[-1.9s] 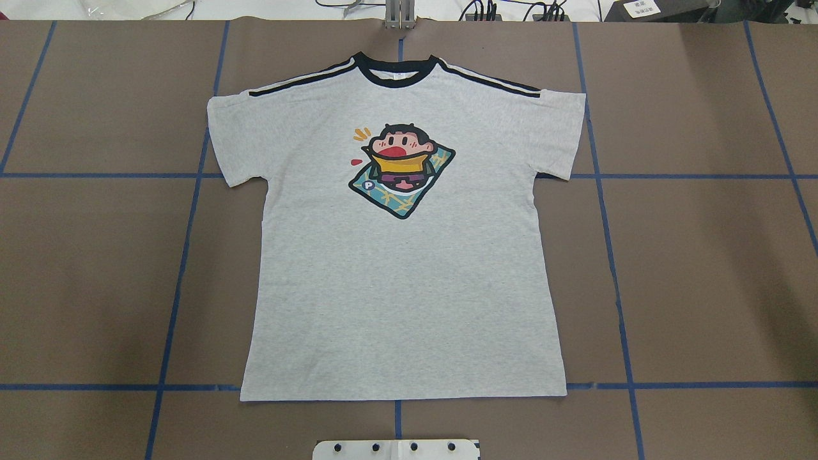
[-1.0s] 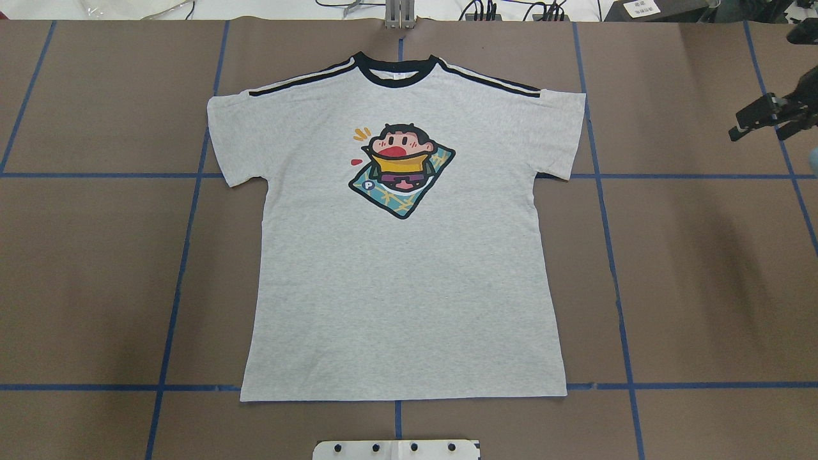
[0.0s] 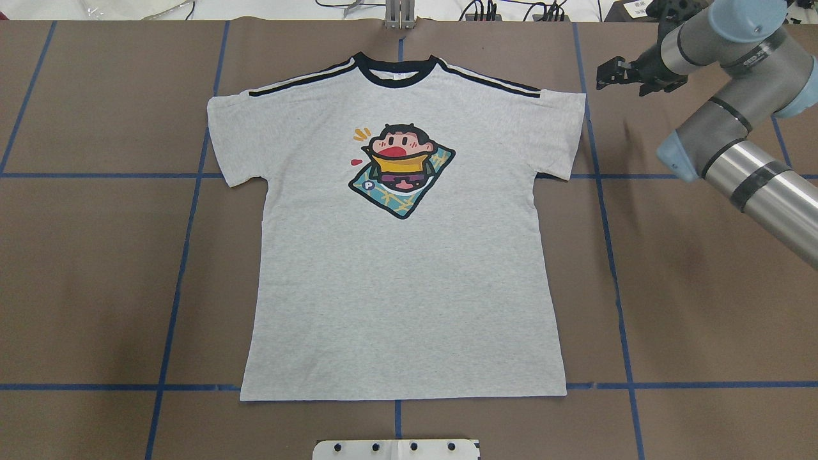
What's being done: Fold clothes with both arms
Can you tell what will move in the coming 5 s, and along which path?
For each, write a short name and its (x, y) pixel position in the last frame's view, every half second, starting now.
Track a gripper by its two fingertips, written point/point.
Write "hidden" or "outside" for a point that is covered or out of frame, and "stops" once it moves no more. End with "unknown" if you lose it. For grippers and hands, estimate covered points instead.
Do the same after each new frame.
robot's left gripper: outside outside outside outside outside outside outside (27, 128)/(69, 140) (152, 124)/(193, 127) (185, 103)/(220, 100) (199, 99)/(221, 97)
robot's right gripper: (598, 87)/(638, 93) (566, 86)/(602, 99) (568, 90)/(596, 99) (576, 94)/(579, 94) (531, 85)/(531, 85) (480, 83)/(480, 83) (482, 80)/(485, 80) (478, 83)/(514, 91) (556, 103)/(598, 116) (605, 128)/(648, 142) (612, 132)/(655, 146)

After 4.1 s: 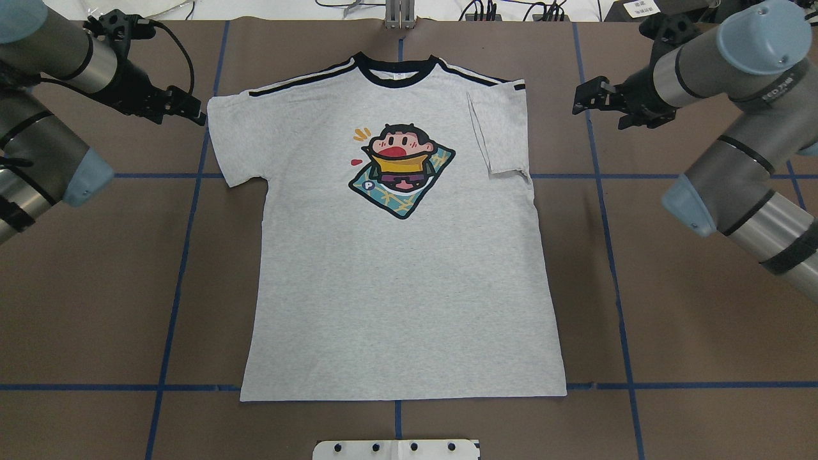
robot's left gripper: (164, 119)/(204, 121) (190, 99)/(223, 96) (200, 99)/(221, 97) (208, 101)/(223, 100) (224, 94)/(225, 94) (283, 89)/(284, 89) (311, 81)/(311, 81) (313, 71)/(324, 68) (299, 113)/(332, 107) (281, 169)/(316, 158) (283, 212)/(320, 197)
robot's right gripper: (575, 111)/(617, 125) (608, 130)/(651, 144) (612, 132)/(655, 147) (613, 132)/(656, 146) (613, 131)/(655, 146) (612, 132)/(655, 146) (614, 129)/(657, 143) (600, 130)/(643, 146) (539, 181)/(578, 207) (536, 306)/(577, 333) (538, 370)/(579, 398)

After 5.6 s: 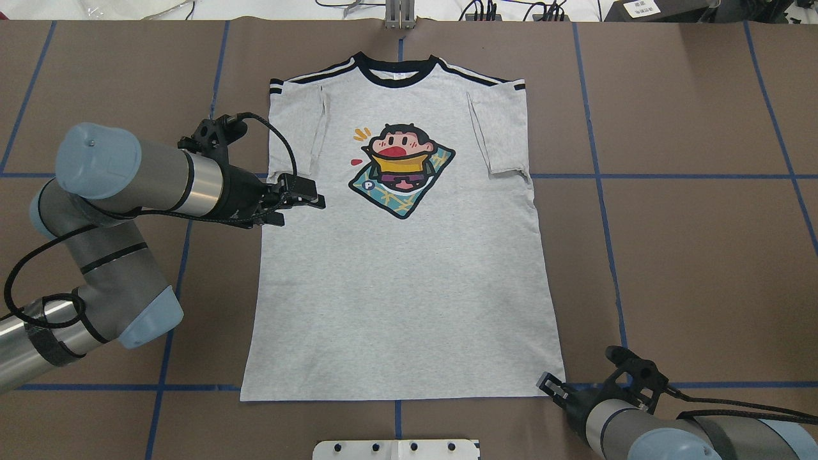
grey printed T-shirt: (401, 235) (401, 235) (401, 235) (401, 235) (401, 235) (401, 235) (401, 235) (402, 236) (406, 244) (410, 254) (412, 252)
robot's left gripper: (282, 221)/(320, 205) (275, 261)/(312, 243) (269, 382)/(313, 366) (229, 421)/(273, 405) (232, 416)/(270, 401) (232, 410)/(268, 396) (233, 407)/(266, 395) (243, 399)/(259, 394) (255, 393)/(255, 392) (258, 395)/(259, 395) (266, 376)/(267, 376)
robot's right gripper: (549, 384)/(564, 395) (560, 387)/(561, 388) (561, 388)/(562, 389) (560, 388)/(561, 389) (561, 388)/(562, 388) (562, 387)/(563, 388) (562, 386)/(563, 387) (563, 387)/(564, 388) (563, 387)/(564, 388) (571, 399)/(572, 400) (579, 379)/(580, 380)

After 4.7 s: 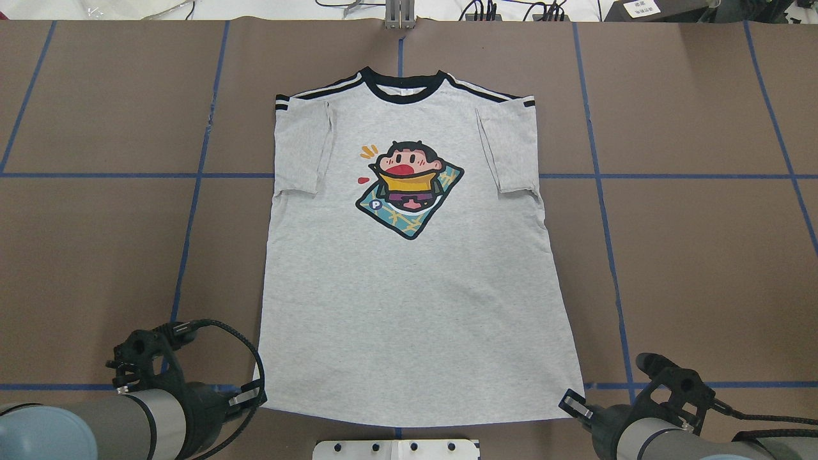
grey printed T-shirt: (412, 257) (411, 243) (410, 203) (409, 182) (408, 165) (409, 158) stops
robot's left gripper: (258, 397)/(259, 397) (279, 337)/(280, 336) (288, 214)/(289, 213) (281, 137)/(281, 137) (272, 107)/(273, 107) (269, 108)/(269, 107) (266, 102)/(270, 102) (256, 99)/(278, 95) stops
robot's right gripper: (576, 406)/(577, 407) (572, 349)/(573, 350) (555, 242)/(556, 243) (545, 150)/(546, 150) (530, 91)/(531, 92) (534, 81)/(535, 82) (529, 78)/(533, 80) (522, 88)/(551, 106) (543, 148)/(571, 173) (535, 182)/(563, 209) (531, 199)/(558, 224)

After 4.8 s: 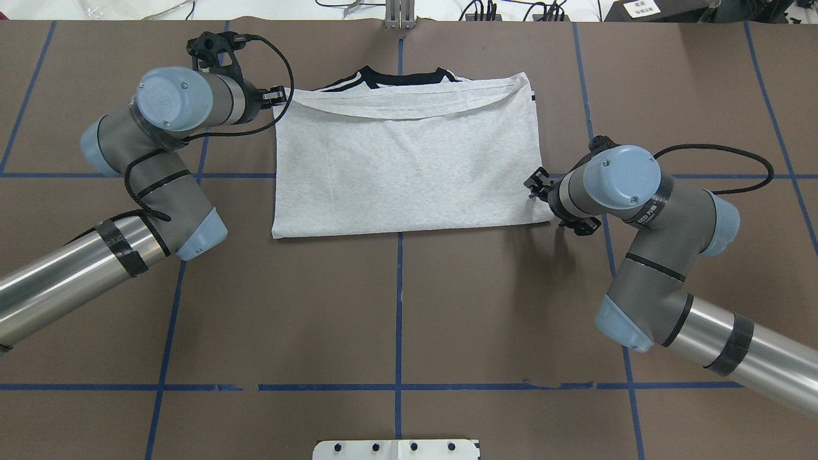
grey printed T-shirt: (409, 157) (409, 158) (411, 161) (444, 202) (470, 269) (481, 311) (483, 317) (482, 316) (471, 309) (460, 302) (425, 255)
robot's left gripper: (257, 104)/(279, 100) (255, 106)/(277, 102) (253, 108)/(276, 104) (258, 134)/(287, 129) (280, 224)/(320, 211) (287, 287)/(328, 268) (298, 303)/(333, 287) (307, 302)/(335, 289) (310, 297)/(327, 290) (308, 266)/(308, 265) (311, 143)/(311, 143)
robot's right gripper: (533, 195)/(561, 221) (533, 204)/(549, 219) (546, 214)/(547, 215) (561, 292)/(562, 293) (559, 407)/(560, 408) outside (552, 417)/(582, 442) (553, 368)/(599, 410) (550, 361)/(595, 403) (545, 356)/(589, 398) (529, 334)/(571, 377)

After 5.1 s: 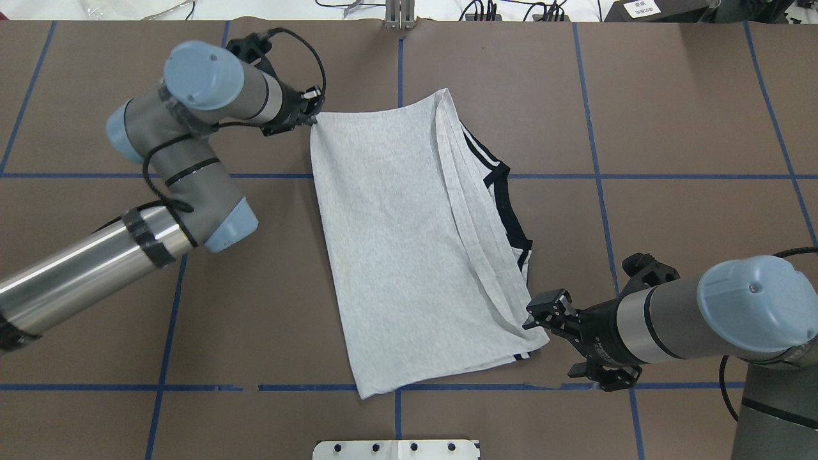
grey printed T-shirt: (417, 243) (402, 220) stops
robot's left gripper: (313, 122)/(313, 122) (320, 77)/(330, 71) (323, 85)/(344, 72) (312, 103)/(334, 88) (304, 109)/(326, 93) stops
robot's right gripper: (527, 327)/(569, 371) (505, 289)/(543, 332) (478, 264)/(518, 298) (457, 293)/(504, 294) (471, 307)/(490, 299) (473, 312)/(490, 301) (474, 312)/(489, 303) (482, 313)/(482, 313) (487, 315)/(487, 315) (504, 318)/(504, 318) (503, 316)/(504, 316)

